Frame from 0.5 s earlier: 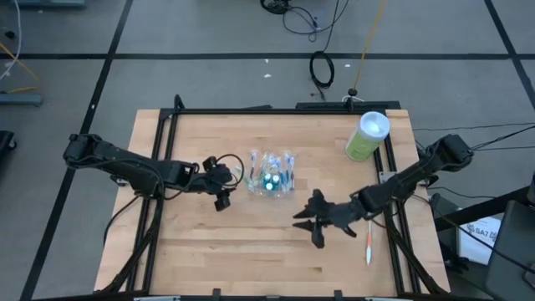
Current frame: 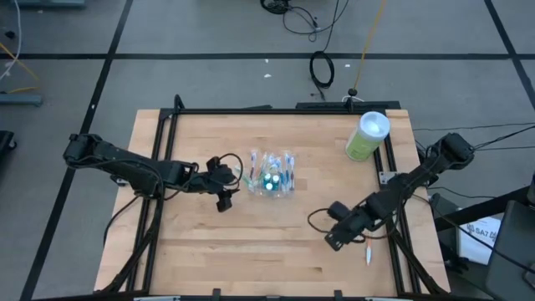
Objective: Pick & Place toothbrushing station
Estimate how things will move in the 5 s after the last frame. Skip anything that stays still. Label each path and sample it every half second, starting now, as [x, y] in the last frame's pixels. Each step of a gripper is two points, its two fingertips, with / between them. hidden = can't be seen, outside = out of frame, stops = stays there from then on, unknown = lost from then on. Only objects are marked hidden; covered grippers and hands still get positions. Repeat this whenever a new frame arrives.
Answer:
orange and white toothbrush: [369, 242] [369, 242] [369, 242] [369, 242] hidden [303, 172] [298, 172] [292, 172] [287, 172] stops
robot's right gripper: [331, 237]/[335, 234] [368, 233]/[375, 231] [366, 232]/[372, 230] [365, 228]/[367, 227] [343, 214]/[343, 214] [305, 184]/[306, 183] [285, 172]/[286, 171] [284, 178]/[284, 177] [286, 180]/[287, 179] [285, 187]/[287, 182] [289, 186]/[292, 178]

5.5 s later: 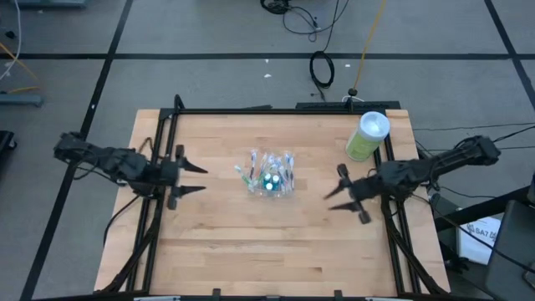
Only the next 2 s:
robot's right gripper: [327, 207]/[323, 198] [343, 204]/[338, 195] [339, 198]/[335, 190] [339, 196]/[335, 188] [335, 193]/[332, 185]

